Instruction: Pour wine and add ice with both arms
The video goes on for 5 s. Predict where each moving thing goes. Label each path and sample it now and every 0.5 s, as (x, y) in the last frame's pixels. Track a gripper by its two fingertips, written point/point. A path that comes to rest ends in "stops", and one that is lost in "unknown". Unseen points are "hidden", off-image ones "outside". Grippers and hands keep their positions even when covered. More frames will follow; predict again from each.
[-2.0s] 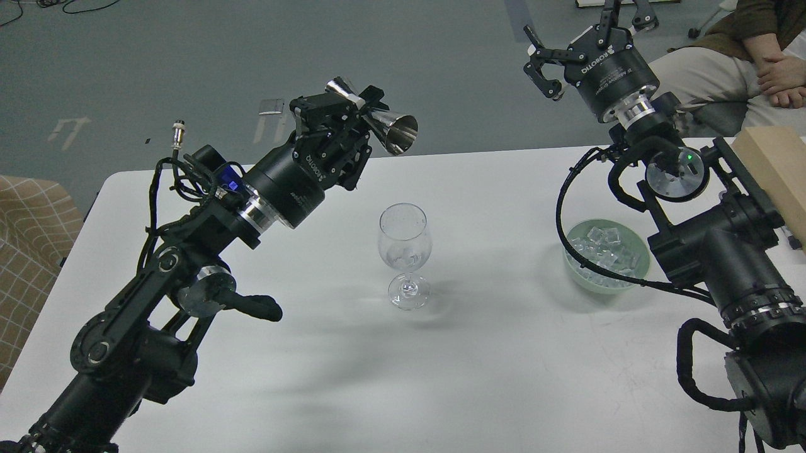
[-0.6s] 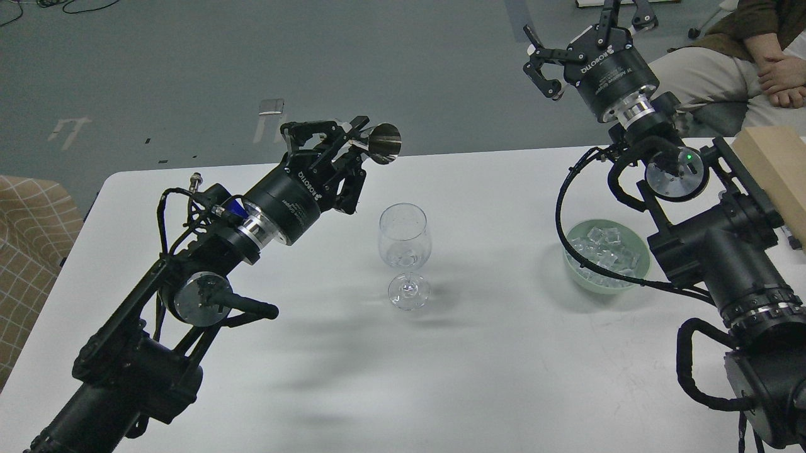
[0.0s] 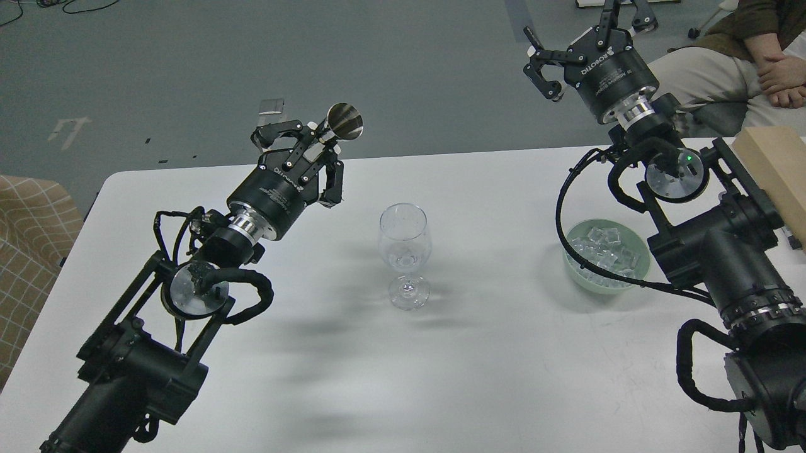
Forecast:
steel jigger: (322, 138) (270, 130) (224, 149) (196, 172) (181, 189) (178, 201) (179, 209) (181, 217) (185, 226) (191, 232) (196, 236)
robot's left gripper: (333, 123)/(333, 123) (277, 116)/(277, 116) (226, 139)/(226, 139) (205, 172)/(205, 172) (185, 185)/(186, 185) (179, 195)/(183, 195) (178, 204)/(187, 204) (174, 210)/(192, 210) (171, 212)/(195, 212) (168, 212)/(202, 213) (159, 212)/(208, 212)

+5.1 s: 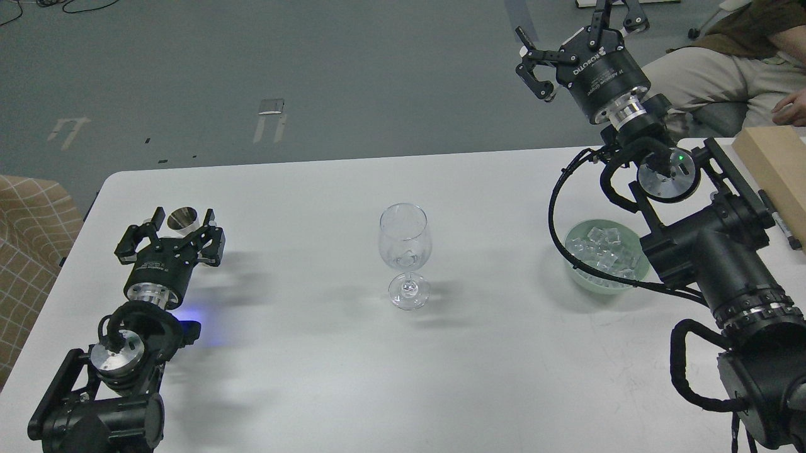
robot's left gripper: (157, 212)/(209, 213) (141, 205)/(198, 206) (105, 167)/(168, 173) (75, 124)/(145, 137) (133, 65)/(199, 96) (154, 40)/(207, 89) (155, 47)/(201, 97) (164, 66)/(209, 114) (210, 79)/(251, 126) stops
robot's right gripper: outside/(522, 28) outside/(522, 27) outside/(522, 25) outside/(519, 24) outside/(518, 23) outside/(518, 22) outside/(518, 23) outside/(518, 23) outside/(518, 22) outside/(517, 25) outside/(500, 43)

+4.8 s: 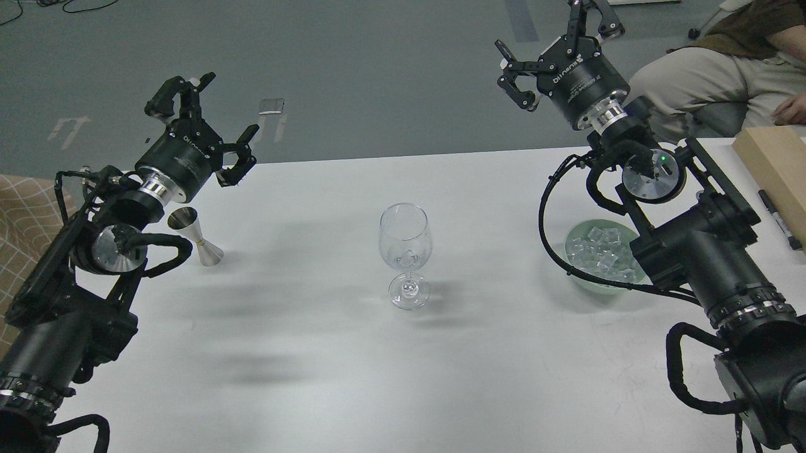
robot's right gripper: outside/(501, 41) outside/(507, 45) (552, 20)/(521, 79) (533, 55)/(538, 106) (546, 87)/(572, 124) (564, 132)/(610, 143) (576, 197)/(624, 189) (582, 232)/(623, 223) (591, 256)/(630, 246) (594, 261)/(629, 253) (590, 262)/(624, 254)

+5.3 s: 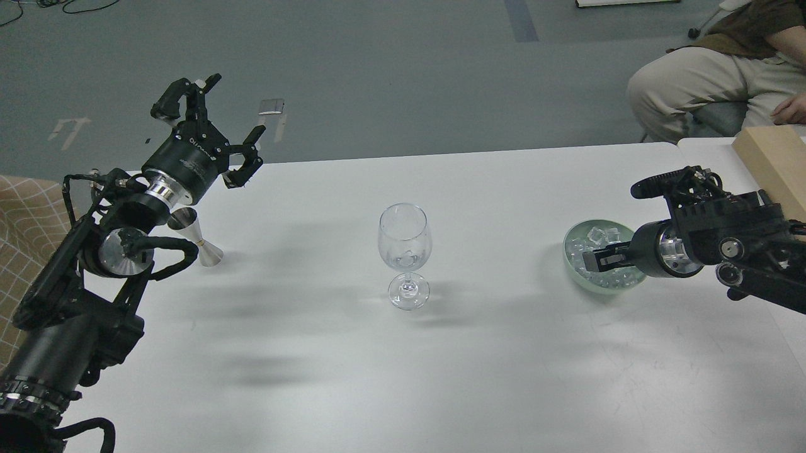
clear ice cube: (594, 262) (591, 263) (591, 264) (589, 252) (584, 212) (556, 157) (496, 119) (442, 126) (411, 145) (395, 151) (383, 161)
robot's right gripper: (587, 262)/(619, 254) (588, 264)/(614, 257) (591, 263)/(605, 259) (600, 264)/(600, 264) (597, 220)/(597, 220) (561, 155)/(561, 155) (494, 104)/(494, 104) (436, 122)/(436, 122) (408, 137)/(408, 137) (386, 142)/(386, 142) (381, 147)/(381, 147)

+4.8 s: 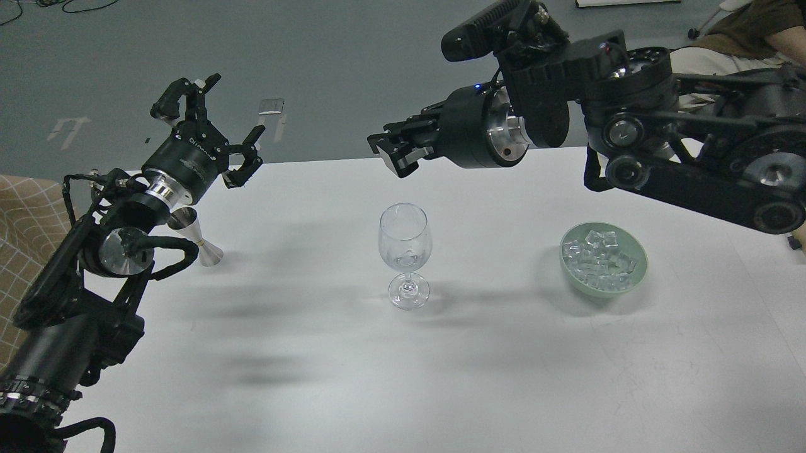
clear ice cube: (387, 155) (377, 172) (385, 196) (393, 211) (398, 209) (409, 211) (409, 214) (402, 253) stops
robot's right gripper: (382, 144)/(382, 144) (371, 161)/(371, 161) (382, 186)/(382, 186) (387, 203)/(387, 203) (394, 199)/(394, 199) (406, 200)/(406, 200) (394, 211)/(419, 191) (391, 209)/(421, 185) (374, 180)/(422, 151) (375, 91)/(421, 110) outside

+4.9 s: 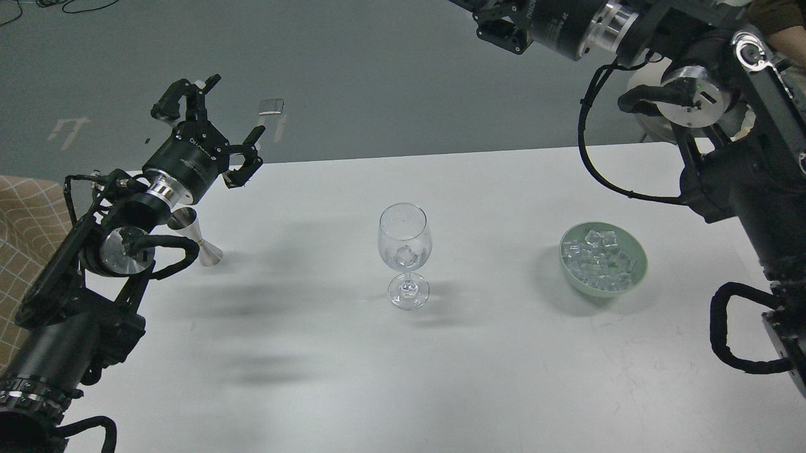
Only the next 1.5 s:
robot's left gripper: (216, 78)/(258, 124) (220, 70)/(264, 117) (217, 40)/(266, 88) (217, 29)/(268, 77)
robot's right gripper: outside outside outside outside/(526, 22)

